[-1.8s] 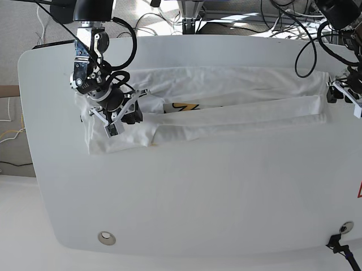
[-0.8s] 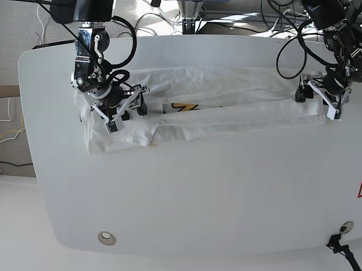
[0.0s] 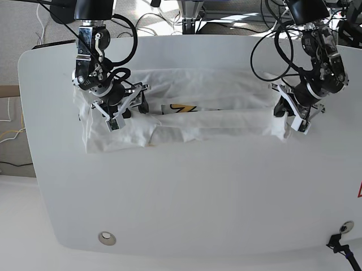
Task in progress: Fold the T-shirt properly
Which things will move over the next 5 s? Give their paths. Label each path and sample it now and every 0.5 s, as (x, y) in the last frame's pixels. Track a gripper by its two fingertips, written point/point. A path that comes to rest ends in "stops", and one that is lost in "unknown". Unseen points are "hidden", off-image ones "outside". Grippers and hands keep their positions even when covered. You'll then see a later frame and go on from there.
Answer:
white T-shirt: (180, 107) (161, 109) (160, 109) (161, 110) (161, 110) (163, 110) (165, 110) (167, 110) (172, 109) (192, 108) (213, 108)
robot's left gripper: (279, 119)/(278, 119) (217, 116)/(215, 115) (203, 117)/(202, 116) (189, 139)/(170, 117) (238, 121)/(236, 118) (236, 118)/(236, 118) (238, 118)/(238, 118) (241, 118)/(241, 118) stops
robot's right gripper: (146, 115)/(131, 118) (146, 116)/(132, 119) (149, 116)/(135, 119) (150, 116)/(135, 119) (150, 116)/(135, 119) (126, 136)/(113, 138) (97, 123)/(76, 116) (119, 126)/(102, 120) (114, 118)/(113, 118) (172, 122)/(171, 123) (228, 123)/(226, 124)

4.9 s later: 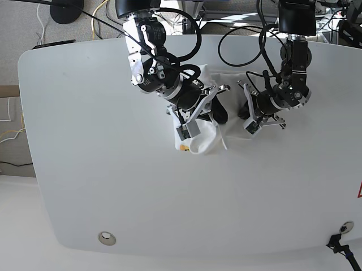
white T-shirt: (212, 108) (216, 107) (220, 106) (222, 106) (224, 114) (235, 123) (232, 124) (227, 125) (223, 125) stops
robot's left gripper: (241, 118)/(241, 118) (249, 124)/(249, 124) (306, 166)/(306, 166) (239, 111)/(239, 111) (237, 125)/(237, 125) (251, 151)/(251, 151) (251, 112)/(251, 112) (252, 127)/(252, 127) (260, 120)/(260, 120) (267, 54)/(267, 54) (265, 1)/(265, 1)
robot's right gripper: (220, 124)/(219, 124) (231, 125)/(228, 126) (256, 135)/(237, 145) (198, 159)/(195, 160) (178, 133)/(178, 133) (188, 141)/(187, 142) (205, 148)/(204, 148) (192, 133)/(191, 133) (143, 119)/(143, 120) (113, 66)/(112, 66) (113, 3)/(112, 3)

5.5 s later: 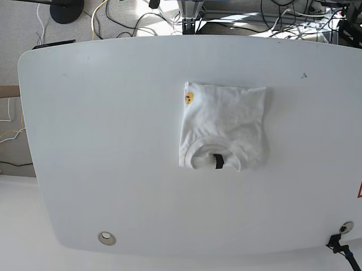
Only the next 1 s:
robot's right gripper: outside (137, 2)/(137, 2) (134, 2)/(134, 2)

